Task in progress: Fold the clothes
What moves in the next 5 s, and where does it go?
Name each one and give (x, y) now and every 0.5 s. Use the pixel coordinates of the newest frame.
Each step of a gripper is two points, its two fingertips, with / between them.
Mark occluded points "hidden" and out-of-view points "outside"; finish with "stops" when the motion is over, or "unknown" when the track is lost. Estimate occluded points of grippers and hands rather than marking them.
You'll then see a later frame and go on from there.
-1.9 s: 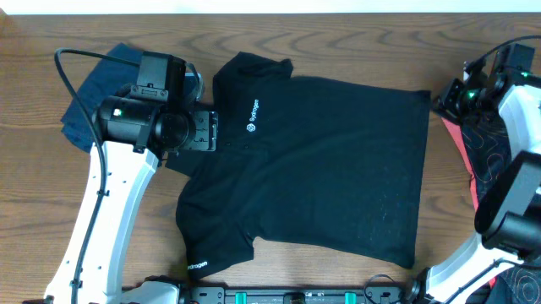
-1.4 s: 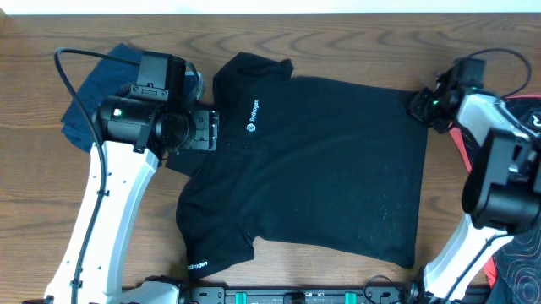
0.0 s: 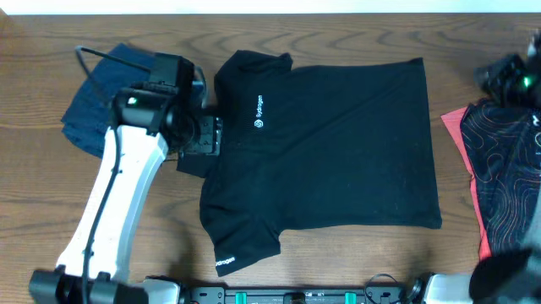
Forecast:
robot's left gripper: (186, 144)/(218, 145) (183, 163)/(216, 164) (162, 173)/(200, 173) (145, 177)/(184, 172) (151, 178)/(192, 172) (170, 214)/(206, 205) (194, 224)/(221, 217) (195, 247)/(225, 234) (203, 260)/(225, 247) (221, 255)/(226, 253) (222, 228)/(222, 228)
robot's right gripper: (476, 81)/(482, 89) (438, 177)/(448, 185) (419, 203)/(434, 215) (421, 210)/(436, 222) (431, 214)/(445, 229) (435, 208)/(454, 227) (435, 208)/(454, 228) (435, 207)/(455, 227) (436, 205)/(455, 226) (436, 204)/(456, 224) (443, 205)/(465, 229)

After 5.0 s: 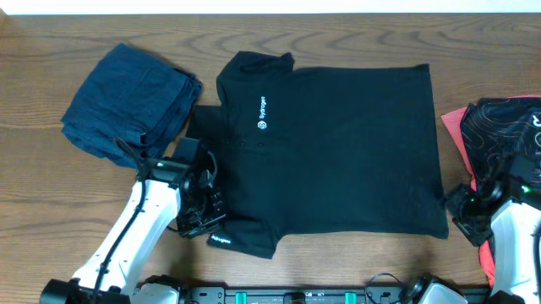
black polo shirt with white logo: (318, 152) (318, 153) (319, 155) (319, 152) (319, 142) (319, 133) (320, 126) stops
robot's left gripper: (222, 228)/(222, 228) (220, 228)/(220, 227) (219, 227)/(220, 227) (214, 240)/(215, 240) (221, 204)/(222, 204) (229, 155)/(230, 155) (219, 137)/(219, 137) (222, 129)/(223, 128) (225, 119)/(225, 119) (208, 122)/(238, 118) (222, 149)/(244, 147)
robot's right gripper: (443, 205)/(465, 229) (443, 223)/(456, 241) (446, 230)/(446, 230) (448, 231)/(448, 231) (448, 196)/(448, 196) (455, 169)/(455, 169) (448, 151)/(448, 151) (441, 135)/(441, 135) (445, 133)/(445, 133) (438, 119)/(450, 146) (413, 157)/(424, 172)

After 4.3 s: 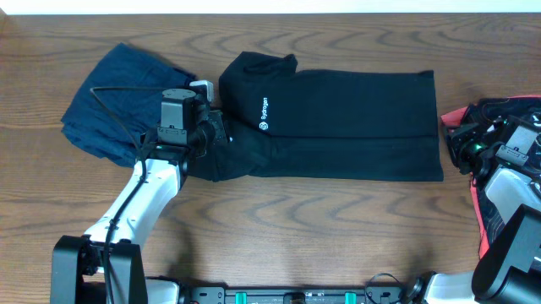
robot's left gripper: (221, 117)/(226, 117) (209, 140)/(237, 135) (235, 154)/(257, 154) (242, 153)/(260, 154) (253, 143)/(254, 143) (252, 112)/(256, 112) (231, 131)/(256, 132) (223, 136)/(237, 137) (233, 124)/(234, 124) (232, 97)/(238, 97) (243, 132)/(244, 132)
robot's right gripper: (446, 127)/(449, 138) (420, 147)/(431, 165) (425, 144)/(438, 157) (415, 129)/(429, 137) (413, 129)/(427, 136) (415, 129)/(430, 137) (416, 129)/(431, 138) (418, 129)/(434, 139) (418, 129)/(435, 139) (418, 129)/(435, 139) (422, 134)/(443, 146)

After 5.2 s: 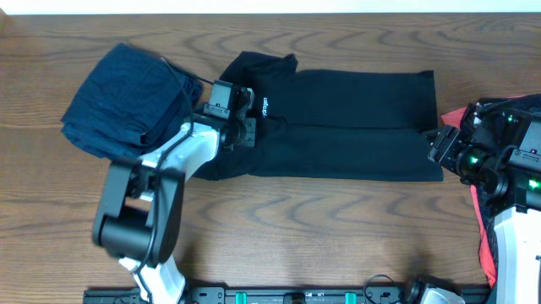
black polo shirt with white logo: (320, 123) (321, 120) (321, 119) (321, 119) (321, 119) (321, 122) (320, 139) (320, 151) stops
robot's left gripper: (250, 131)/(250, 131) (252, 118)/(253, 118) (248, 103)/(250, 103) (217, 135)/(243, 138) (202, 155)/(228, 156) (210, 161)/(212, 161) (199, 173)/(200, 173) (178, 186)/(202, 187) (230, 153)/(232, 153) (271, 155)/(272, 155) (274, 141)/(274, 141)
robot's right gripper: (423, 135)/(443, 147) (423, 135)/(444, 147) (425, 135)/(447, 148) (420, 165)/(448, 183) (427, 174)/(440, 183) (432, 173)/(432, 173) (446, 194)/(446, 194) (459, 188)/(479, 206) (414, 152)/(426, 159) stops

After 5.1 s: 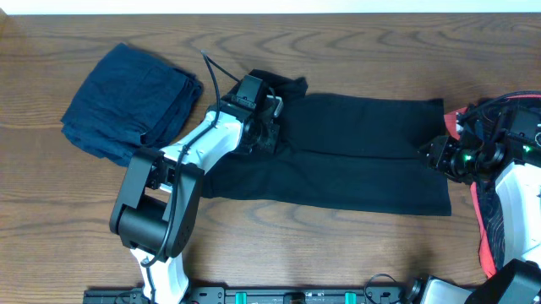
robot's left gripper: (272, 143)/(273, 143) (265, 146)/(276, 148) (268, 146)/(271, 146) (277, 137)/(278, 138) (279, 119)/(281, 120) (254, 155)/(255, 155) (256, 139)/(257, 139) (257, 122)/(258, 123) (245, 142)/(246, 142) (249, 138)/(250, 139) (239, 112)/(240, 112)

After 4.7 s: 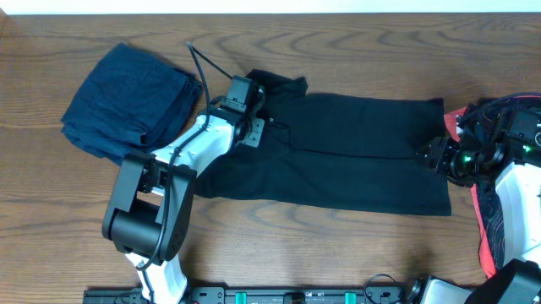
black polo shirt with white logo: (320, 151) (320, 151) (320, 151) (321, 158) (322, 167) stops
robot's left gripper: (247, 129)/(248, 129) (229, 113)/(233, 114) (222, 154)/(228, 155) (219, 173)/(219, 174) (206, 186)/(210, 186) (209, 122)/(226, 123) (263, 67)/(280, 66) (278, 93)/(292, 86) (277, 94)/(288, 91) (251, 88)/(265, 89) (255, 97)/(268, 97)
robot's right gripper: (414, 154)/(431, 163) (417, 155)/(435, 165) (433, 176)/(441, 181) (441, 208)/(441, 208) (449, 207)/(461, 219) (454, 149)/(472, 164) (465, 108)/(485, 128) (460, 113)/(481, 134) (461, 117)/(484, 137) stops

